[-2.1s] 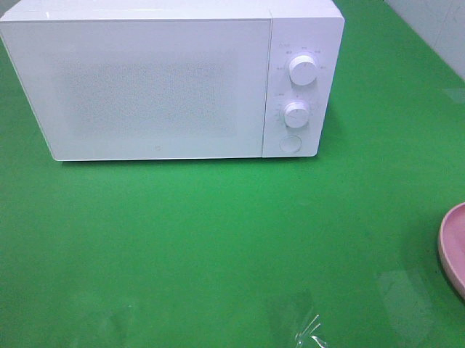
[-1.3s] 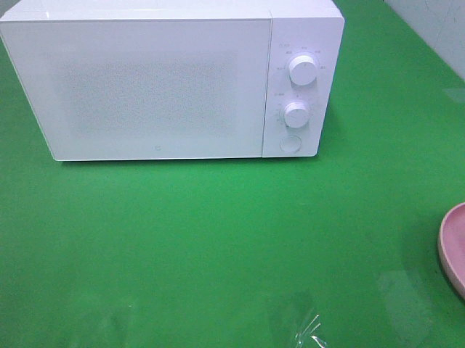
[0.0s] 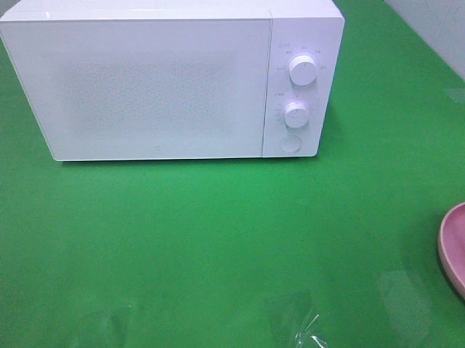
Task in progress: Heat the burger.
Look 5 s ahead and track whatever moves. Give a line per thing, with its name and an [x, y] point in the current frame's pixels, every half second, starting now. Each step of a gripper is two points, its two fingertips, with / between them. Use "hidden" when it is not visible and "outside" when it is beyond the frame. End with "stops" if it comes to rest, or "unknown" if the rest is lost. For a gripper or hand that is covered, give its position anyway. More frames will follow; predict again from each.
black robot gripper: outside [464, 78]/[464, 78] [452, 87]/[459, 87] [406, 97]/[413, 97] [368, 129]/[375, 129] [347, 146]/[354, 146] [344, 147]/[350, 149] [338, 154]/[341, 158] [327, 165]/[328, 170] [317, 168]/[317, 173] [310, 157]/[310, 162]

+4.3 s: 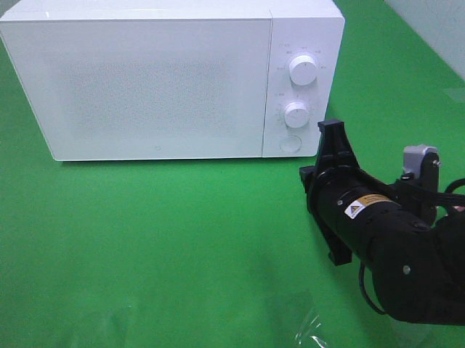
white microwave door: [149, 90] [149, 90] [149, 90] [149, 90] [149, 90] [147, 94] [139, 112] [109, 141] [70, 166] [55, 173] [55, 173]
black robot gripper: [320, 173]/[320, 177] [312, 162]/[312, 166] [305, 151]/[305, 155] [298, 145]/[298, 149] [291, 142]/[291, 146] [291, 141]/[291, 145] [290, 141]/[290, 144] [289, 141]/[289, 144] [290, 139]/[290, 143] [295, 137]/[295, 140] [296, 146]/[297, 149]

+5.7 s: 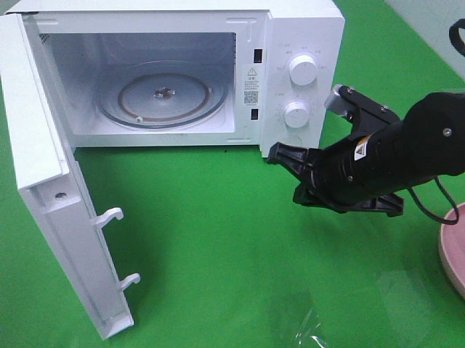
black robot gripper: [298, 191]/[302, 196] [344, 221]/[357, 221] [391, 234]/[418, 233] [430, 245]/[458, 241] [431, 257]/[464, 251] [420, 273]/[464, 263] [420, 283]/[463, 271] [441, 278]/[458, 270] [451, 279]/[461, 273] [456, 278]/[464, 272] [459, 276]/[464, 270]

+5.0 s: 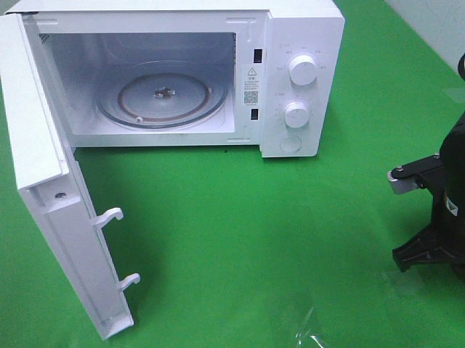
pink plate: hidden hidden hidden [464, 225] [462, 222] [456, 221] [425, 199] [389, 190] [353, 189] [318, 190] [312, 189]
burger: hidden hidden hidden hidden hidden [450, 197] [418, 171] [374, 163] [325, 163] [287, 166] [280, 166]
black robot gripper: [459, 276]/[464, 270] [462, 272]/[464, 265] [464, 269]/[464, 260] [464, 271]/[464, 261] [457, 275]/[458, 264] [445, 279]/[447, 268] [426, 259]/[427, 247] [403, 249]/[404, 237] [379, 246]/[381, 235] [355, 242]/[357, 231] [354, 236]/[356, 225]

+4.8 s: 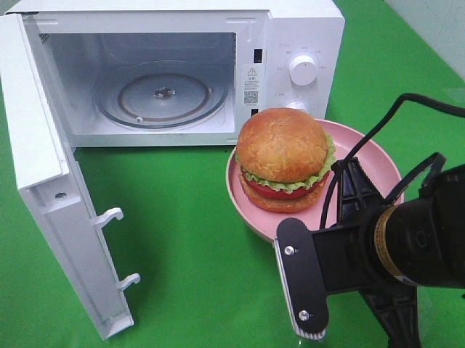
pink plate: [315, 184] [307, 196] [302, 198] [276, 179] [262, 167] [247, 154] [222, 143] [204, 131] [189, 124] [173, 117] [167, 111]
burger: [283, 160] [275, 174] [270, 176] [248, 156] [235, 146] [219, 134] [195, 122] [179, 110] [165, 102] [150, 96] [145, 90]
black robot gripper: [354, 234]/[356, 223] [354, 239]/[356, 228] [352, 236]/[354, 225] [330, 215]/[332, 204] [317, 202]/[319, 191] [298, 190]/[300, 179] [267, 179]/[269, 168] [243, 167]/[246, 156] [224, 158]/[226, 147] [206, 149]/[207, 139] [195, 141]/[197, 132]

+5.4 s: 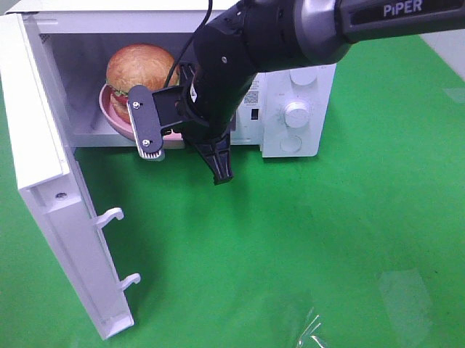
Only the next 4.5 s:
pink plate: [164, 106] [166, 102] [162, 95] [158, 90] [161, 93] stops
burger: [143, 85] [144, 83] [139, 78] [135, 71] [138, 73] [138, 75] stops
black robot gripper: [188, 135]/[190, 126] [183, 131]/[184, 123] [176, 123]/[177, 115] [172, 117]/[174, 109] [175, 121]/[176, 109] [174, 125]/[176, 103] [173, 129]/[176, 97] [179, 135]/[180, 90] [191, 143]/[190, 85] [210, 155]/[209, 92]

